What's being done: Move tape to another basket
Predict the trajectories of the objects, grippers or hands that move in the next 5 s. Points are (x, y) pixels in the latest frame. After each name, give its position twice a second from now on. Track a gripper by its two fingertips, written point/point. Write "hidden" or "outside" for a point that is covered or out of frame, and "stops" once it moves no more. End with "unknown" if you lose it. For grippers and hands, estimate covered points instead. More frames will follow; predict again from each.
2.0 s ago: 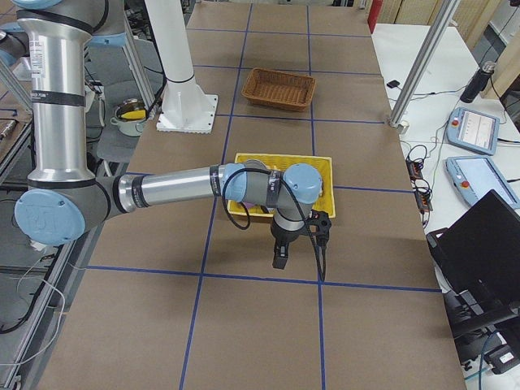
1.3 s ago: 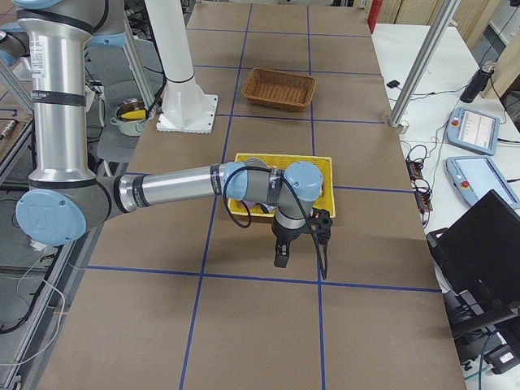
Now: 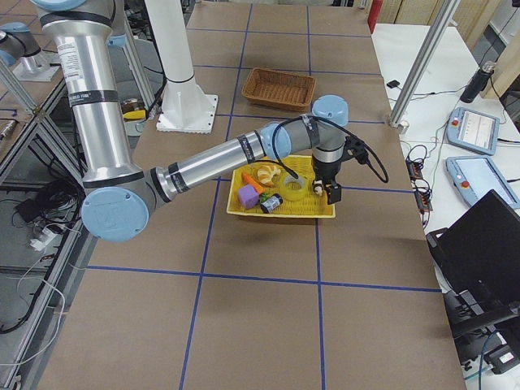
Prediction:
yellow tape roll: (293, 186) (293, 186) (293, 186) (293, 186) (293, 186) (293, 186) (293, 186) hidden hidden hidden (287, 72)
robot's left gripper: outside/(296, 1) outside/(300, 1) outside/(301, 0) outside/(302, 1) outside/(302, 1) outside/(302, 1) outside/(302, 1) outside outside (314, 3)/(316, 4) (307, 13)/(312, 10)
robot's right gripper: (319, 178)/(331, 199) (312, 164)/(322, 183) (299, 166)/(308, 185) (294, 173)/(303, 192) (294, 179)/(303, 197) (295, 185)/(300, 198) (301, 186)/(303, 190) (311, 158)/(313, 163) (313, 128)/(314, 132) (298, 101)/(298, 106) (287, 83)/(287, 89)

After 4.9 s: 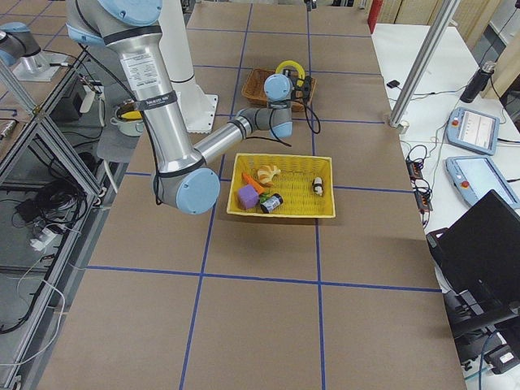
yellow tape roll: (290, 75) (277, 64) (266, 54) (263, 49) (261, 44) stops
robot's left gripper: (308, 12)/(312, 10) (302, 19)/(307, 12) (296, 29)/(296, 18) (290, 33)/(295, 16) (285, 35)/(291, 17) (275, 36)/(283, 16) (265, 41)/(274, 22) (261, 43)/(269, 25) (260, 42)/(266, 28) (260, 42)/(265, 31) (261, 41)/(264, 33)
robot's right gripper: (289, 86)/(289, 91) (276, 72)/(275, 77) (265, 65)/(265, 70) (261, 59)/(261, 64) (259, 51)/(259, 56) stops

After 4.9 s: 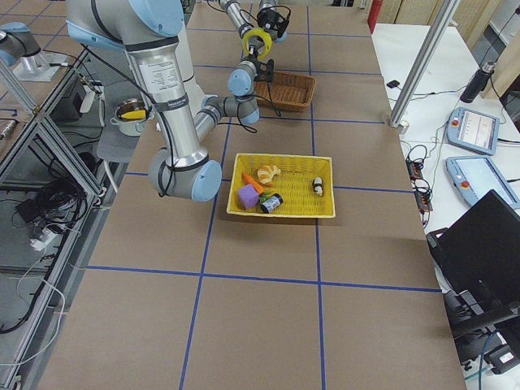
yellow tape roll: (257, 44) (258, 44) (258, 44) (256, 46) (267, 44) (278, 42) (274, 51) (272, 63) (274, 75) (277, 85) (278, 88)
robot's left gripper: (261, 41)/(264, 33) (261, 41)/(264, 34) (261, 40)/(263, 35) (258, 43)/(260, 39) (270, 45)/(271, 41) (280, 43)/(281, 40) (275, 54)/(276, 53) (273, 66)/(273, 67) (273, 83)/(272, 85) (277, 91)/(277, 94) (283, 82)/(281, 90)
robot's right gripper: (256, 53)/(256, 58) (257, 49)/(256, 60) (257, 46)/(256, 62) (264, 53)/(263, 74) (289, 73)/(290, 95) (321, 94)/(325, 117) (341, 121)/(350, 143) (332, 158)/(343, 179) (323, 178)/(333, 200) (316, 185)/(325, 208) (307, 199)/(315, 223)

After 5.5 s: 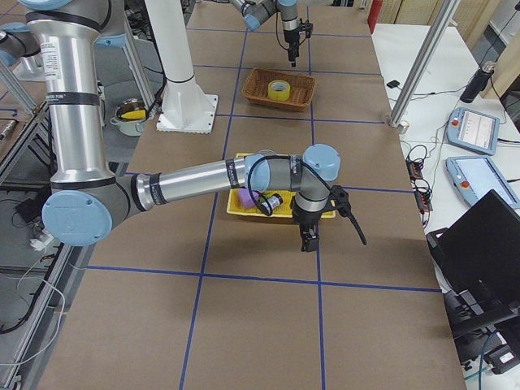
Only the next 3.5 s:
robot's left gripper: (295, 61)/(291, 70) (304, 31)/(301, 40) outside/(304, 9) outside/(296, 5) outside/(294, 3) stops
robot's right gripper: (295, 222)/(305, 247) (294, 237)/(303, 263) (288, 249)/(296, 275) (281, 249)/(287, 276) (280, 246)/(285, 274) (280, 242)/(284, 270) stops

